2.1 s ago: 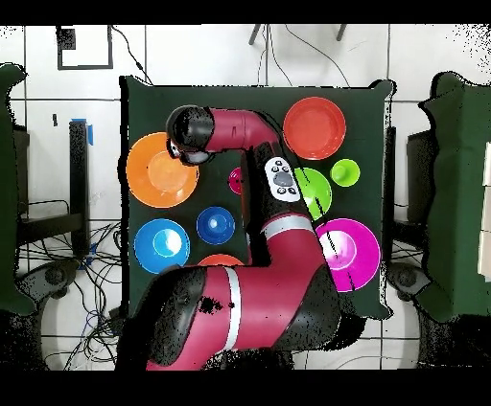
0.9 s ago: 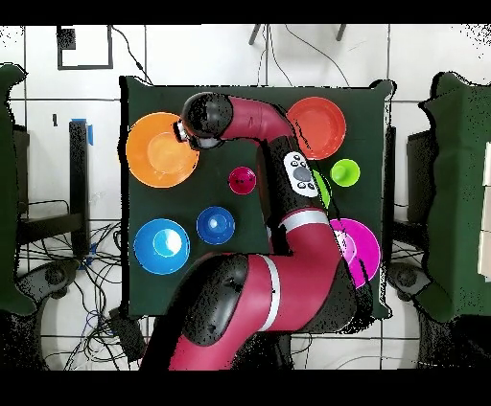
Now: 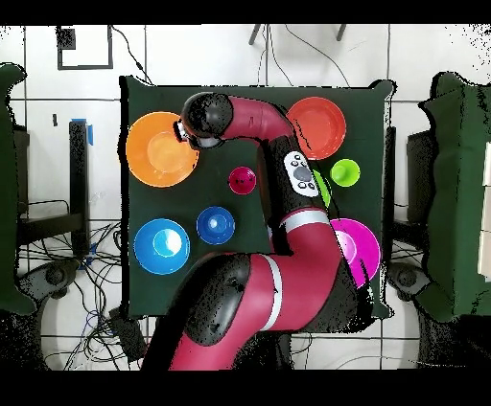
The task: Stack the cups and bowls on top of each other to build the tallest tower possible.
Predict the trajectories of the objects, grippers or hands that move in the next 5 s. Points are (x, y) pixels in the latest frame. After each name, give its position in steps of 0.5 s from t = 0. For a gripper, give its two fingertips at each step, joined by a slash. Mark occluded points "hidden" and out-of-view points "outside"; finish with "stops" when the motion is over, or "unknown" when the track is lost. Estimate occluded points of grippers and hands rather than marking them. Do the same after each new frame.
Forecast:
orange bowl: (162, 149) (165, 142) (171, 137) (173, 135) (180, 132) (196, 128) (207, 129) (210, 132) (216, 135) stops
gripper: (189, 131)/(190, 131) (194, 127)/(195, 126) (201, 122)/(202, 122) (202, 120)/(203, 120) (210, 119)/(211, 118) (234, 118)/(235, 117) (241, 123)/(242, 123) (241, 126)/(242, 126) (250, 132)/(251, 131) stops

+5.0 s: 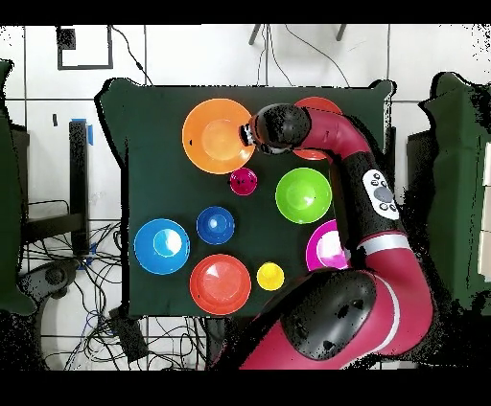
orange bowl: (219, 136) (219, 136) (222, 138) (226, 141) (232, 143) (236, 146) (236, 149) (236, 151) (236, 152) (237, 153) (239, 155)
pink cup: (243, 182) (243, 182) (245, 185) (247, 188) (250, 191) (252, 195) (252, 198) (256, 205) (259, 213) stops
gripper: (251, 131)/(252, 131) (252, 132)/(253, 132) (255, 137)/(256, 136) (260, 138)/(261, 137) (266, 142)/(267, 141) (268, 144)/(269, 144) (268, 150)/(269, 150) (268, 153)/(269, 152) (269, 152)/(269, 151) (270, 152)/(270, 152) (271, 156)/(271, 156)

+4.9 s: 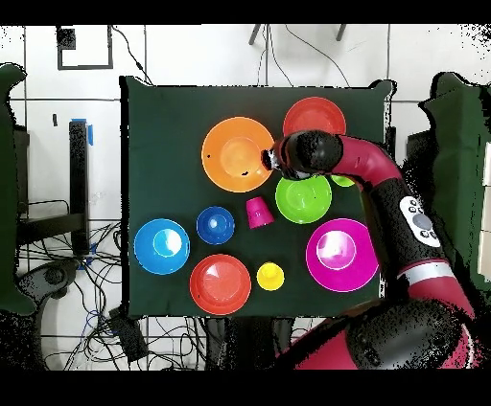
orange bowl: (239, 154) (243, 162) (245, 167) (246, 168) (247, 169) (251, 168) stops
gripper: (271, 155)/(271, 155) (276, 163)/(276, 163) (278, 168)/(279, 168) (279, 168)/(279, 168) (273, 177)/(286, 172) (275, 180)/(287, 174) (270, 180)/(282, 174) (268, 180)/(280, 175) (270, 179)/(282, 173) (276, 176)/(289, 169) (279, 176)/(292, 168)

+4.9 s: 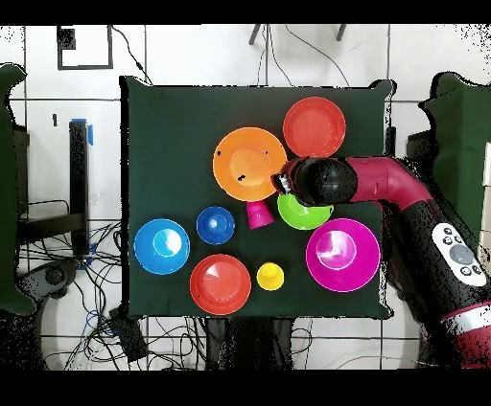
gripper: (279, 176)/(292, 168) (273, 185)/(287, 175) (263, 197)/(279, 188) (240, 207)/(258, 201) (223, 224)/(241, 226) (216, 240)/(232, 247) (223, 253)/(237, 260) (231, 263)/(245, 270) (235, 268)/(248, 275) (242, 261)/(254, 270) (259, 265)/(270, 275)

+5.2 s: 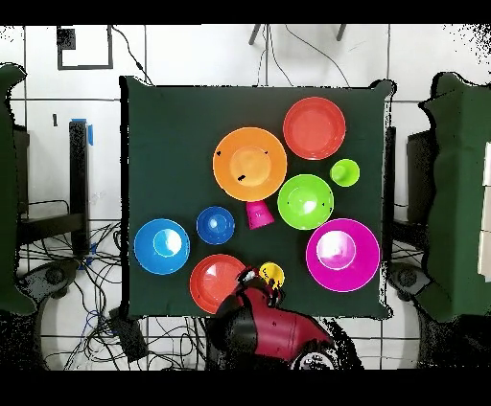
red bowl: (220, 284) (220, 284) (220, 284) (220, 284) (220, 284) (220, 284) (220, 284) (220, 284) (217, 281) (214, 278) (213, 277)
gripper: (262, 266)/(273, 277) (257, 269)/(267, 281) (255, 275)/(265, 286) (257, 289)/(267, 300) (255, 296)/(265, 307) (253, 301)/(263, 311) (252, 303)/(262, 313) (251, 303)/(261, 312) (247, 299)/(258, 308) (246, 292)/(257, 302) (248, 284)/(259, 293)

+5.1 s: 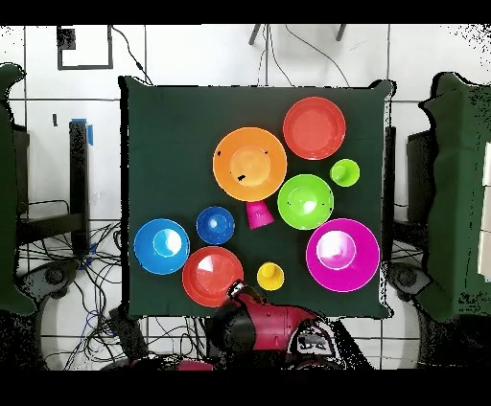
gripper: (249, 282)/(260, 291) (248, 279)/(259, 288) (244, 272)/(256, 281) (243, 255)/(255, 264) (241, 237)/(253, 246) (235, 233)/(248, 241) (236, 226)/(249, 234) (242, 220)/(256, 229) (236, 228)/(250, 236) (238, 233)/(253, 240) (251, 236)/(266, 243)

